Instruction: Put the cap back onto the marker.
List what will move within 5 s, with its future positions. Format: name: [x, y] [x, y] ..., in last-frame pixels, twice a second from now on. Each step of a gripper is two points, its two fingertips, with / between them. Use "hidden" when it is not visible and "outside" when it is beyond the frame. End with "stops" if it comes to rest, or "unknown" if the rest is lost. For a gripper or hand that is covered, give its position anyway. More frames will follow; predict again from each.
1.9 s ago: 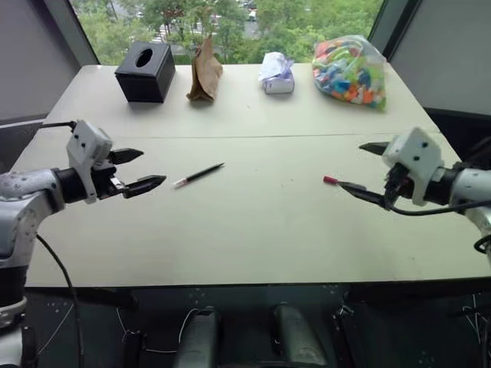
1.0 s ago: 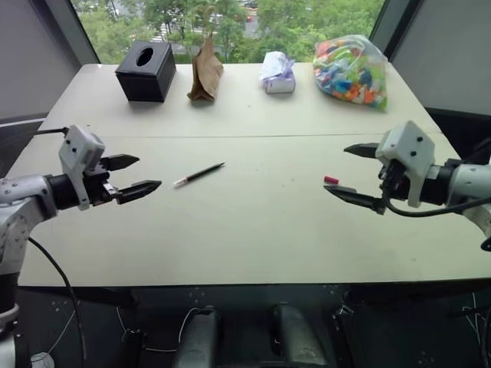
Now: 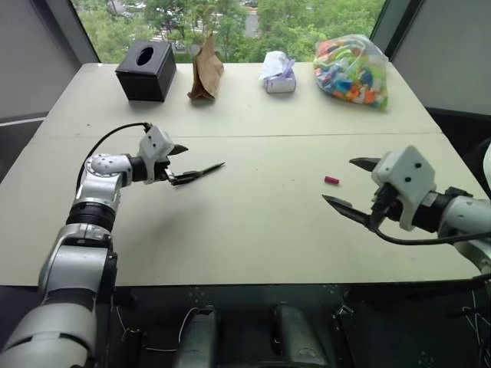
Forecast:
black marker: [199, 175] [199, 175] [199, 175] [207, 171] [203, 166] [203, 168] [202, 170] [203, 172] [212, 175] [220, 178] [228, 180]
red marker cap: [331, 180] [331, 180] [331, 180] [331, 180] [331, 180] [331, 180] [331, 180] [328, 180] [312, 179] [296, 178] [282, 176]
left gripper: [189, 149]/[203, 173] [193, 167]/[205, 189] [199, 173]/[203, 178] [206, 169]/[209, 173] [202, 164]/[204, 170] [201, 166]/[204, 172] [201, 168]/[203, 174] [202, 170]/[205, 176] [211, 173]/[213, 179] [220, 176]/[221, 182] [227, 178]/[228, 183]
right gripper: [348, 161]/[321, 195] [356, 161]/[327, 194] [358, 159]/[328, 192] [359, 156]/[328, 186] [340, 163]/[322, 189] [336, 168]/[324, 186] [332, 173]/[325, 184] [327, 176]/[323, 182] [310, 175]/[307, 182] [293, 175]/[291, 181] [279, 173]/[278, 180]

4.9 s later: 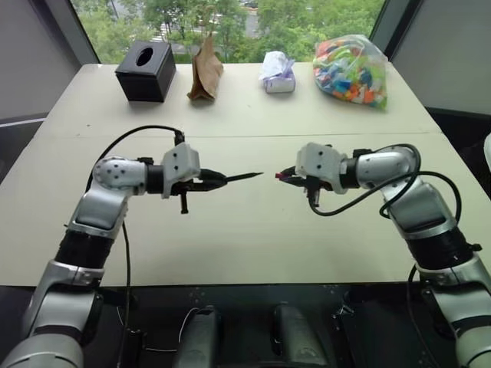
black marker: [228, 179] [229, 185] [229, 185] [229, 185] [231, 185] [232, 186] [230, 188] [227, 186] [226, 185] [228, 189] [238, 190]
red marker cap: [283, 176] [277, 176] [276, 178] [274, 179] [271, 182] [268, 185] [264, 187] [261, 185] [260, 184] [260, 189] hidden
left gripper: [227, 177]/[228, 182] [229, 182]/[229, 187] [229, 182]/[229, 187] [229, 182]/[229, 187] [231, 182]/[232, 188] [232, 183]/[232, 190] [230, 185]/[230, 191] [227, 183]/[227, 189] [226, 183]/[226, 188] [228, 186]/[228, 192] [239, 187]/[239, 193]
right gripper: [280, 173]/[279, 180] [274, 173]/[272, 180] [273, 174]/[272, 181] [272, 176]/[270, 183] [269, 178]/[267, 185] [266, 181]/[264, 188] [262, 184]/[261, 190] [258, 182]/[257, 188] [257, 181]/[256, 188] [257, 186]/[256, 192] [244, 186]/[245, 209]

